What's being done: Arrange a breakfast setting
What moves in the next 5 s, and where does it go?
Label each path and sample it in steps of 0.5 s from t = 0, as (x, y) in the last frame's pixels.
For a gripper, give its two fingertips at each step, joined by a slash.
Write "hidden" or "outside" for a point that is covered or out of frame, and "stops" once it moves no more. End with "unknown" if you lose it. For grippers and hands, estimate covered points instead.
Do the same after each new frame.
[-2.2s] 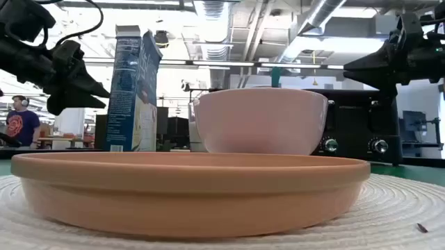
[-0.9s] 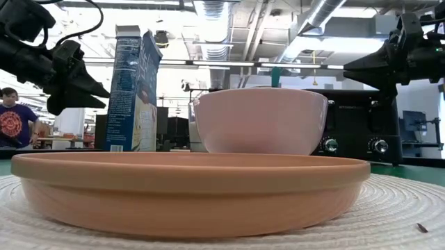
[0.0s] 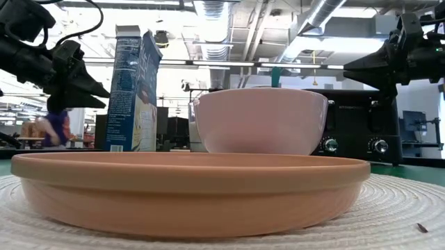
robot's left gripper: (104, 106)/(108, 97) (113, 83)/(115, 69) (119, 60)/(123, 47) (113, 58)/(123, 49) (112, 75)/(124, 70) (102, 81)/(123, 76) (99, 104)/(131, 96) (98, 117)/(129, 111) (101, 114)/(132, 110) (102, 116)/(133, 112) (103, 110)/(132, 109)

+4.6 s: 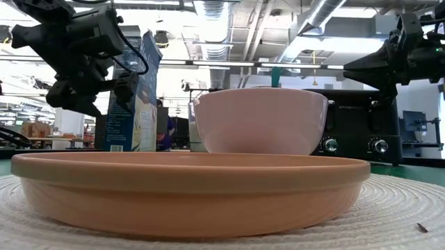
blue cereal box: (132, 95) (131, 95) (130, 95) (129, 94) (132, 93) (133, 93) (134, 92) (135, 91) (135, 86) (131, 73) (127, 57)
robot's left gripper: (102, 115)/(133, 112) (102, 111)/(132, 112) (105, 111)/(136, 112) (108, 110)/(138, 111) (115, 116)/(142, 118) (120, 116)/(138, 117) (121, 116)/(138, 117) (122, 113)/(138, 114) (124, 107)/(138, 109) (116, 93)/(128, 93) (109, 75)/(117, 71)

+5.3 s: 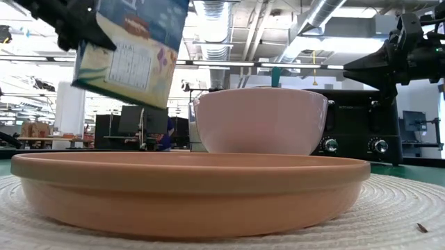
blue cereal box: (131, 36) (122, 0) (131, 0) (147, 0) (155, 13) (163, 28) (171, 39) (178, 33) (183, 25) (193, 27) (199, 22)
robot's left gripper: (112, 54)/(117, 47) (107, 12)/(106, 0) (112, 3)/outside (121, 6)/outside (122, 25)/(109, 21) (128, 31)/(112, 30) (141, 32)/(126, 36) (148, 18)/(131, 27) (154, 3)/(138, 16) (164, 8)/(147, 21) outside/(154, 10)

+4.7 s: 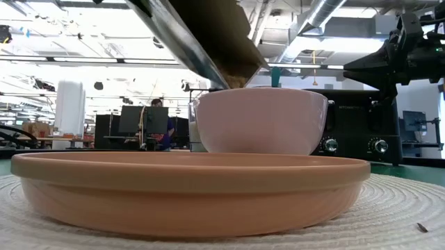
robot's left gripper: (167, 1)/(151, 16) outside/(157, 9) outside/(160, 10) outside/(159, 11) outside/(158, 13) outside/(157, 15) outside/(158, 13) outside/(157, 13) (172, 0)/(156, 15) (171, 2)/(155, 18) outside/(152, 14)

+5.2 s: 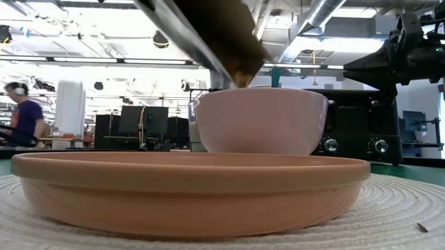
blue cereal box: (201, 17) (200, 15) (204, 19) (195, 17) (177, 11) (158, 6) (150, 2) (137, 0) (126, 10) (119, 43) (99, 86)
robot's left gripper: outside/(154, 9) outside/(156, 8) outside/(155, 14) (158, 6)/(146, 20) (142, 7)/(132, 14) (129, 1)/(120, 1) outside outside outside (102, 46)/(114, 41) (96, 65)/(108, 59)

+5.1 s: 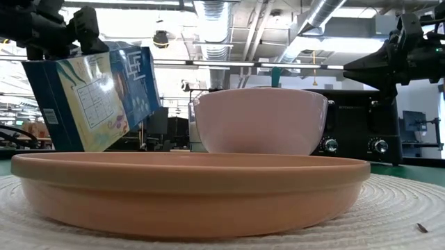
blue cereal box: (95, 95) (89, 87) (91, 84) (95, 84) (98, 85) (102, 85) (104, 88) (110, 86) (122, 80) (134, 74) (142, 71)
robot's left gripper: (97, 64)/(108, 59) (99, 60)/(107, 53) (99, 59)/(105, 53) (99, 59)/(104, 54) (99, 59)/(104, 55) (103, 56)/(106, 54) (104, 55)/(106, 54) (107, 52)/(109, 51) (109, 55)/(110, 54) (127, 39)/(128, 38) (138, 50)/(139, 49)

